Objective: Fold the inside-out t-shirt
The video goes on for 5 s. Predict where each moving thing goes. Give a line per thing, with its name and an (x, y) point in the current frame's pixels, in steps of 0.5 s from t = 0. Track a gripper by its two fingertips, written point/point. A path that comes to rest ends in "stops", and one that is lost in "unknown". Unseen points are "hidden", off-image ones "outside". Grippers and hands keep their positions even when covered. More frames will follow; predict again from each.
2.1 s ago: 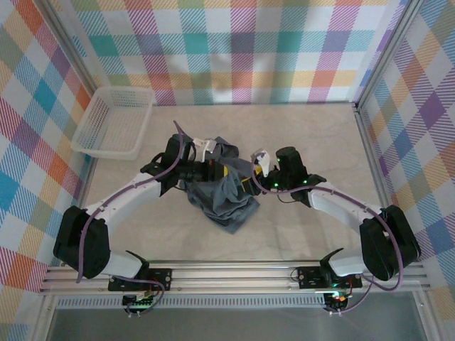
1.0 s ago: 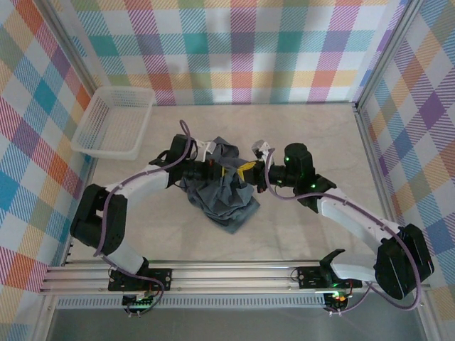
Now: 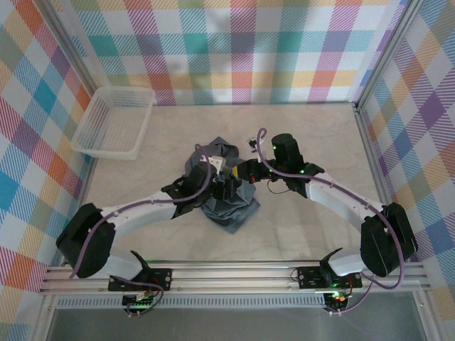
robot's left gripper: (218, 179)/(234, 183) (218, 167)/(218, 167) (207, 170)/(207, 170) (206, 177)/(206, 177) (206, 175)/(206, 175) (200, 170)/(207, 170) (225, 175)/(228, 176) (221, 170)/(227, 172) (227, 172)/(227, 172) (223, 157)/(224, 157) (223, 160)/(223, 159)
robot's right gripper: (233, 171)/(233, 171) (242, 168)/(242, 168) (244, 163)/(248, 162) (226, 187)/(236, 181) (231, 186)/(232, 186) (234, 175)/(234, 175) (232, 171)/(232, 171) (232, 171)/(232, 171) (232, 170)/(232, 170) (237, 162)/(240, 161) (226, 174)/(234, 161)

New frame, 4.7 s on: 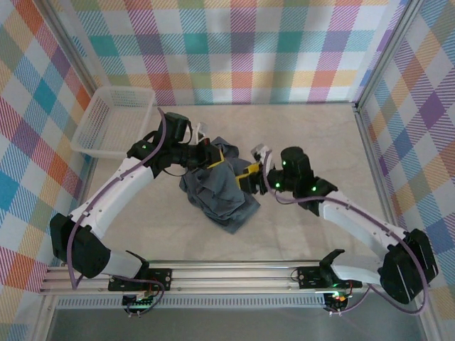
grey-blue t-shirt: (220, 185) (220, 185) (220, 185) (228, 182) (230, 183) (229, 142) (255, 130) (273, 148) (275, 169) (276, 181) (268, 180)
robot's left gripper: (223, 160)/(223, 159) (223, 160)/(223, 159) (222, 159)/(223, 159) (171, 160)/(180, 156) (180, 183)/(189, 179) (168, 121)/(168, 121) (190, 166)/(190, 166) (209, 157)/(225, 161) (234, 138)/(247, 139) (235, 140)/(247, 144) (215, 136)/(216, 136)
robot's right gripper: (236, 179)/(243, 172) (223, 169)/(228, 158) (221, 163)/(222, 162) (270, 145)/(270, 145) (276, 158)/(276, 158) (290, 107)/(290, 107) (318, 28)/(318, 28) (292, 87)/(292, 87) (310, 197)/(311, 197) (303, 201)/(303, 201) (304, 170)/(304, 170)

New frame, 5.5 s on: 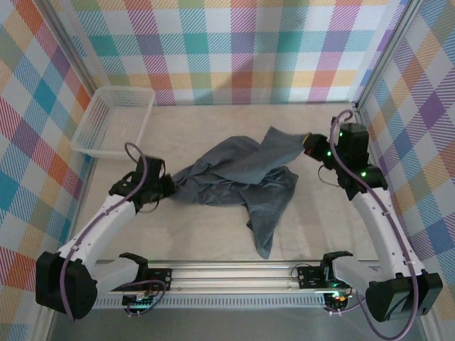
grey-blue t-shirt: (249, 178) (240, 185) (241, 187) (245, 180) (243, 184) (242, 187) (246, 188) (254, 189) (257, 190) stops
robot's left gripper: (168, 186)/(170, 186) (187, 150)/(198, 146) (224, 153)/(225, 153) (207, 97)/(207, 97) (201, 177)/(215, 176) (221, 152)/(234, 153) (229, 143)/(229, 143) (233, 175)/(240, 179) (207, 175)/(217, 176) (214, 197)/(224, 195) (224, 196)/(233, 192)
robot's right gripper: (307, 139)/(307, 139) (317, 171)/(317, 171) (320, 186)/(320, 186) (320, 121)/(320, 121) (321, 173)/(321, 173) (316, 186)/(316, 186) (313, 171)/(313, 172) (321, 126)/(321, 126) (332, 178)/(333, 178) (324, 179)/(325, 179) (322, 177)/(322, 177)

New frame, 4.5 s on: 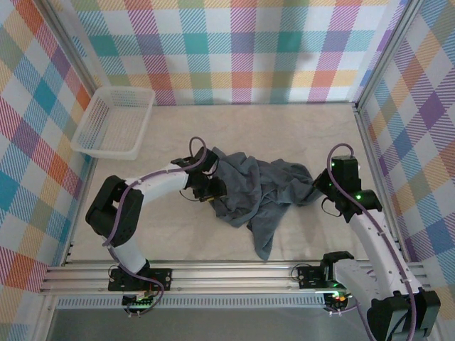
grey-blue t-shirt: (257, 191) (257, 191) (257, 191) (257, 191) (257, 191) (257, 191) (257, 191) (257, 191) (257, 191) (257, 190) (241, 117)
robot's left gripper: (214, 197)/(224, 195) (224, 196)/(232, 192) (218, 198)/(225, 195) (217, 197)/(221, 194) (215, 201)/(220, 198) (221, 196)/(226, 191) (218, 201)/(224, 196) (218, 199)/(224, 194) (219, 198)/(221, 196) (216, 182)/(216, 182) (103, 56)/(104, 55)
robot's right gripper: (324, 179)/(325, 179) (322, 177)/(322, 177) (323, 177)/(323, 177) (322, 177)/(322, 177) (322, 177)/(322, 177) (322, 177)/(322, 177) (322, 177)/(322, 177) (322, 176)/(322, 176) (322, 176)/(322, 176) (324, 163)/(324, 163) (384, 30)/(384, 30)

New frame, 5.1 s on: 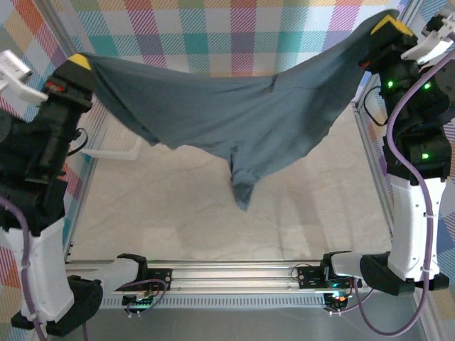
grey-blue t-shirt: (238, 103) (240, 107) (254, 137) (243, 165) (240, 170) (240, 170) (240, 170) (237, 168) stops
robot's left gripper: (84, 55)/(84, 55) (59, 49)/(59, 49) (132, 60)/(133, 60) (140, 62)/(147, 55) (172, 127)/(182, 119) (195, 198)/(210, 195) (189, 201)/(204, 198) (178, 194)/(191, 191) (184, 193)/(198, 190) (201, 193)/(216, 191) (200, 189)/(215, 187)
robot's right gripper: (388, 18)/(388, 18) outside outside (308, 24)/(322, 27) (313, 115)/(322, 120) (302, 213)/(308, 217) (283, 193)/(284, 194) (297, 212)/(307, 218) (281, 197)/(281, 197) (291, 191)/(299, 196) (297, 239)/(306, 245)

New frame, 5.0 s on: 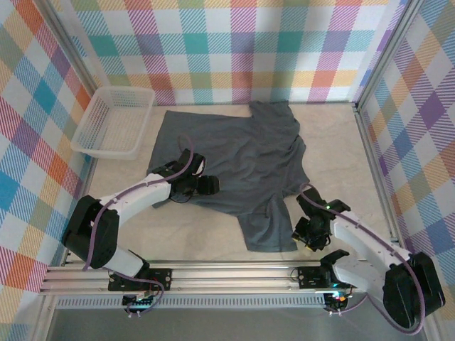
grey-blue t-shirt: (235, 166) (236, 166) (234, 164) (233, 163) (232, 163) (232, 163) (232, 163) (239, 151) (241, 134) (236, 112) (253, 69)
robot's left gripper: (200, 189)/(215, 187) (198, 190)/(214, 188) (151, 193)/(162, 185) (150, 203)/(157, 195) (152, 213)/(158, 206) (154, 213)/(158, 206) (155, 211)/(155, 211) (131, 161)/(131, 161) (96, 107)/(96, 107) (125, 47)/(125, 47) (107, 9)/(107, 9)
robot's right gripper: (297, 239)/(305, 245) (295, 246)/(297, 247) (300, 217)/(300, 217) (308, 210)/(308, 210) (304, 209)/(304, 209) (303, 209)/(303, 209) (303, 208)/(304, 208) (321, 164)/(321, 164) (372, 92)/(372, 92) (362, 0)/(362, 0) outside

